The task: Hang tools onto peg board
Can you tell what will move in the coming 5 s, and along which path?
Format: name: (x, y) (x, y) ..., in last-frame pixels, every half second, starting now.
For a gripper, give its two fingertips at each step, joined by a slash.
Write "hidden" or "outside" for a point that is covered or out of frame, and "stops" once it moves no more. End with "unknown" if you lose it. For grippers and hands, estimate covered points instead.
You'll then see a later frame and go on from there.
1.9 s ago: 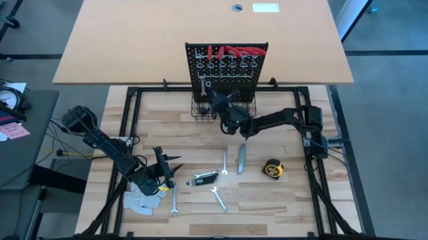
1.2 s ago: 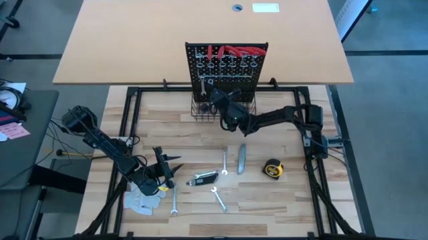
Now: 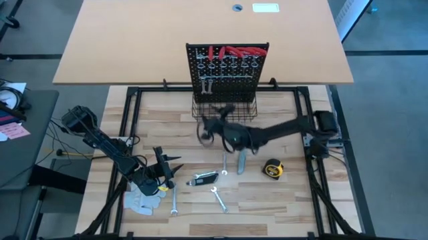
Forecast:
silver wrench: (225, 163) (225, 163) hidden hidden hidden hidden hidden hidden hidden hidden (217, 126)
robot's right gripper: (201, 113)/(209, 104) (214, 165)/(220, 155) (221, 159)/(229, 152) (219, 162)/(220, 160) (216, 153)/(216, 153) (212, 157)/(212, 157) (208, 160)/(210, 153) (210, 160)/(212, 155) (206, 158)/(206, 157) (202, 153)/(203, 151) (215, 117)/(216, 116)

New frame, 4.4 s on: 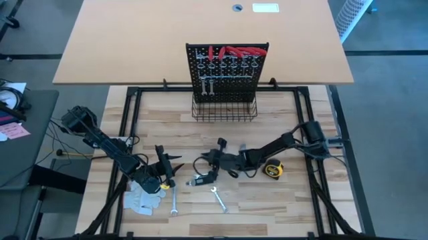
silver wrench: hidden (215, 132) (222, 101) (222, 95) (221, 90) (220, 88) stops
robot's left gripper: (182, 157)/(184, 164) (182, 157)/(184, 164) (182, 158)/(184, 164) (182, 158)/(184, 164) (182, 158)/(184, 164) (182, 158)/(184, 164) (182, 158)/(184, 164) (182, 158)/(184, 164) (183, 165)/(184, 172) (172, 185)/(175, 191) (172, 186)/(176, 191)
robot's right gripper: (201, 157)/(201, 155) (210, 126)/(211, 125) (219, 98)/(221, 97) (218, 88)/(219, 87) (221, 86)/(222, 86) (221, 83)/(223, 82) (218, 84)/(221, 82) (208, 111)/(216, 105) (202, 171)/(207, 159) (212, 180)/(213, 169) (223, 184)/(223, 174)

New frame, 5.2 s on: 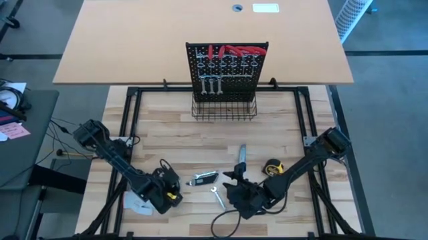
robot's left gripper: (173, 180)/(177, 184) (176, 169)/(177, 170) (182, 155)/(183, 156) (183, 158)/(184, 160) (183, 163)/(183, 164) (182, 163)/(183, 165) (183, 165)/(184, 166) (184, 167)/(185, 168) stops
robot's right gripper: (223, 183)/(223, 172) (227, 181)/(228, 171) (233, 176)/(235, 169) (222, 202)/(219, 194) (235, 216)/(226, 209) (234, 214)/(224, 210) (226, 209)/(218, 206) (222, 204)/(219, 202) (211, 189)/(210, 187) (213, 189)/(213, 188) (218, 191)/(214, 182)

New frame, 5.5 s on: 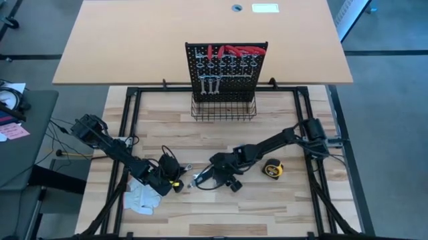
silver wrench: hidden hidden hidden (215, 187) (217, 187) (217, 186) (216, 184) (218, 181) (231, 179) hidden (233, 147)
gray utility knife: (241, 159) (241, 159) (241, 159) (241, 159) (241, 159) (241, 159) (241, 159) (241, 159) (241, 159) (247, 143) (247, 143)
robot's left gripper: (186, 169)/(186, 170) (186, 169)/(187, 171) (186, 171)/(186, 172) (185, 171)/(186, 172) (186, 171)/(187, 173) (188, 170)/(189, 171) (190, 161)/(192, 167) (194, 163)/(195, 171) (195, 161)/(196, 169) stops
robot's right gripper: (221, 183)/(216, 177) (210, 190)/(209, 183) (215, 200)/(211, 190) (218, 188)/(216, 179) (212, 192)/(213, 184) (212, 191)/(210, 183) (215, 185)/(214, 180) (216, 183)/(216, 182) (230, 177)/(231, 176) (233, 150)/(234, 149) (224, 148)/(230, 142)

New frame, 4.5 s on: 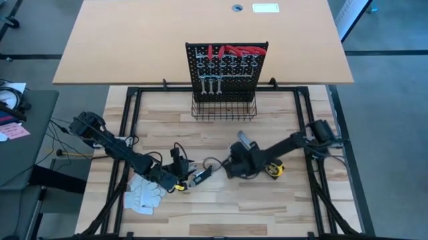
silver wrench: hidden (233, 147) hidden hidden hidden hidden (218, 159) (217, 159) (217, 159) (218, 159) (221, 159)
robot's left gripper: (195, 161)/(196, 169) (195, 159)/(197, 166) (195, 158)/(197, 165) (195, 160)/(197, 168) (195, 162)/(196, 169) (199, 160)/(200, 168) (208, 156)/(208, 163) (211, 154)/(211, 161) (212, 156)/(212, 159) (209, 158)/(209, 159) (206, 159)/(206, 159)
robot's right gripper: (233, 150)/(234, 149) (224, 148)/(230, 142) (224, 144)/(230, 138) (227, 145)/(228, 144) (220, 152)/(220, 151) (217, 154)/(217, 154) (215, 158)/(215, 158) (214, 158)/(214, 158) (214, 158)/(214, 158) (214, 160)/(216, 156) (215, 164)/(218, 157)

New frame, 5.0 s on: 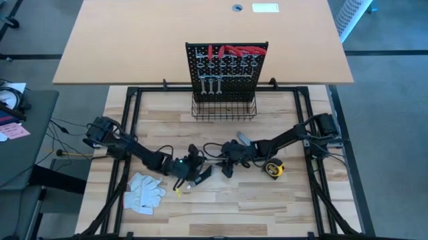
silver wrench: (221, 159) (222, 160) (226, 156) (226, 135) (225, 111) (229, 92) (228, 90) stops
robot's left gripper: (206, 159)/(206, 159) (205, 158)/(205, 158) (198, 142)/(198, 146) (200, 150)/(201, 155) (201, 154)/(201, 159) (200, 154)/(200, 159) (200, 154)/(201, 159) (200, 154)/(201, 159) (200, 154)/(201, 159) (200, 154)/(200, 159) (195, 152)/(195, 157)
robot's right gripper: (215, 164)/(218, 157) (218, 165)/(219, 161) (222, 159)/(222, 158) (225, 144)/(226, 144) (222, 110)/(223, 109) (226, 99)/(227, 99) (225, 97)/(226, 97) (226, 96)/(227, 96) (226, 96)/(228, 95) (225, 100)/(231, 97) (228, 111)/(234, 105)

